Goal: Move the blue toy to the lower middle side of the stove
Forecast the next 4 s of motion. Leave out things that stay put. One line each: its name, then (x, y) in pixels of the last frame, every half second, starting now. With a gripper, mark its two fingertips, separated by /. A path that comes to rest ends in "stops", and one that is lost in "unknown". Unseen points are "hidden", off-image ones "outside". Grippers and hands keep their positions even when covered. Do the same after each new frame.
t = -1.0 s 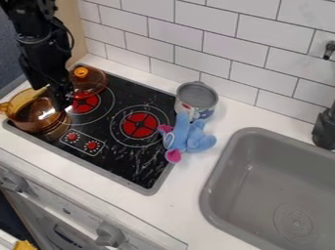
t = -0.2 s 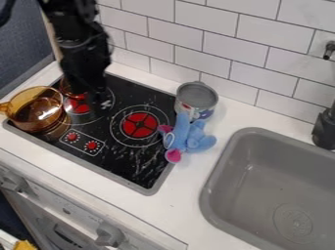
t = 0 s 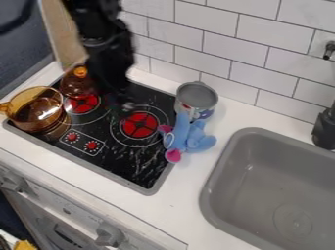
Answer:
blue plush toy: (186, 137) (186, 137) (186, 137) (188, 138) (183, 141) (158, 122) (99, 105) (77, 122) (73, 128)
black robot gripper: (125, 116)/(111, 100) (161, 142)/(147, 122) (183, 151)/(171, 131) (187, 153)/(179, 138) (178, 154)/(173, 145) (151, 136)/(146, 128) (94, 120)/(90, 112) (72, 137)/(68, 128) (74, 148)/(59, 129)

